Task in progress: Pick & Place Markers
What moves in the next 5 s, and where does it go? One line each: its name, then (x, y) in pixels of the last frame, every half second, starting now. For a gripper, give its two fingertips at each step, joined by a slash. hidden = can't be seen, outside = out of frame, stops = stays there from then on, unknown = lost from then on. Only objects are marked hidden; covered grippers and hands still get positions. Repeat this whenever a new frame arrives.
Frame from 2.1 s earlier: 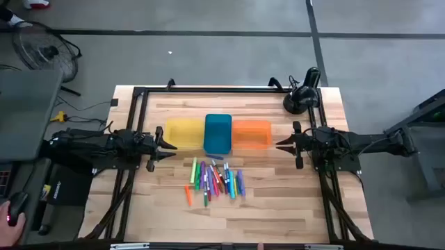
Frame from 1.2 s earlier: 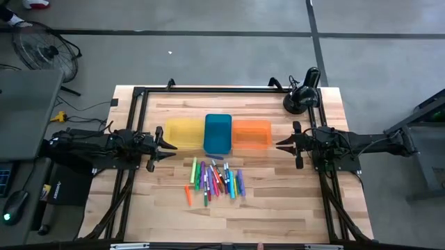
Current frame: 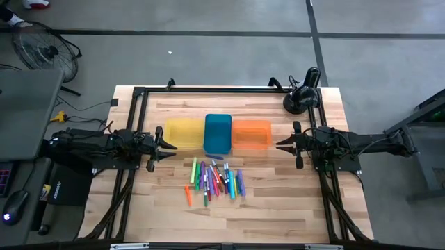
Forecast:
robot's right gripper: (275, 147)/(275, 144) (275, 147)/(275, 144) (274, 141)/(274, 139) (274, 132)/(274, 130) (257, 132)/(257, 132) (256, 145)/(256, 145) (258, 170)/(258, 170) (249, 173)/(249, 173) (247, 179)/(248, 178) (240, 179)/(245, 176) (240, 180)/(245, 177)

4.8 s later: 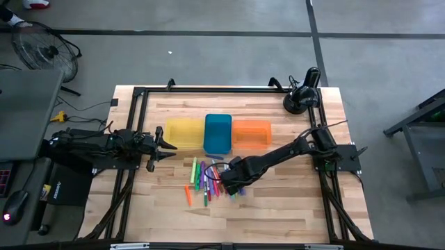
purple marker: (241, 183) (244, 183) (244, 183) (248, 179) (251, 175) (253, 173) hidden hidden hidden hidden hidden
robot's right gripper: (240, 181)/(245, 178) (244, 181)/(248, 179) (248, 186)/(252, 183) (251, 188)/(253, 187) (250, 185)/(252, 183) (256, 165)/(257, 163) (256, 143)/(256, 141) (252, 127)/(252, 124) (255, 129)/(255, 126) stops

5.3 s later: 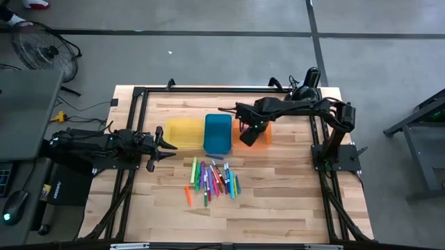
robot's right gripper: (253, 135)/(256, 131) (250, 150)/(253, 147) (250, 161)/(254, 158) (245, 171)/(250, 169) (239, 181)/(243, 179) (237, 183)/(241, 181) (236, 183)/(241, 180) (240, 183)/(245, 180) (246, 181)/(247, 181) (246, 181)/(247, 180) (244, 173)/(245, 172)

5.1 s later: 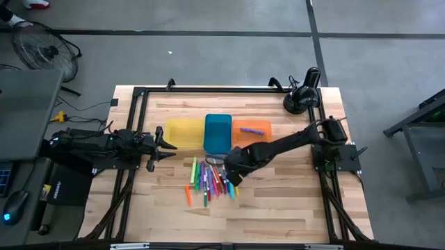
robot's right gripper: (241, 169)/(241, 168) (221, 147)/(221, 146) (215, 135)/(215, 134) (219, 141)/(219, 140) (218, 142)/(218, 141) (217, 145)/(218, 141) (216, 146)/(216, 141) (214, 152)/(215, 148) (222, 172)/(224, 168) (230, 177)/(232, 174) (234, 181)/(237, 177)

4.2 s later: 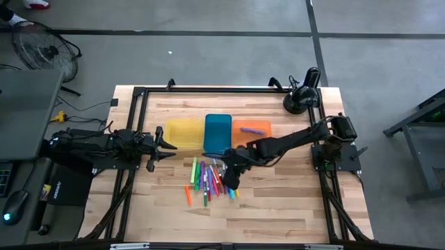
robot's right gripper: (224, 175)/(226, 171) (233, 179)/(236, 175) (233, 187)/(235, 183) (233, 189)/(237, 186) (235, 177)/(239, 174) (237, 182)/(241, 180) (235, 185)/(240, 182) (235, 187)/(239, 184) (238, 189)/(242, 186) (240, 186)/(241, 186) (241, 181)/(242, 180)

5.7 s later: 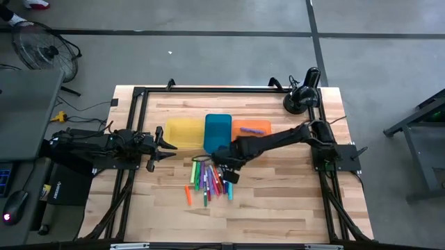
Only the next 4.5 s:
robot's right gripper: (233, 162)/(233, 160) (223, 143)/(223, 142) (216, 142)/(216, 140) (216, 142)/(216, 139) (215, 143)/(215, 138) (225, 155)/(227, 150) (236, 168)/(238, 163) (240, 169)/(242, 164) (238, 183)/(238, 178) (233, 180)/(235, 176)

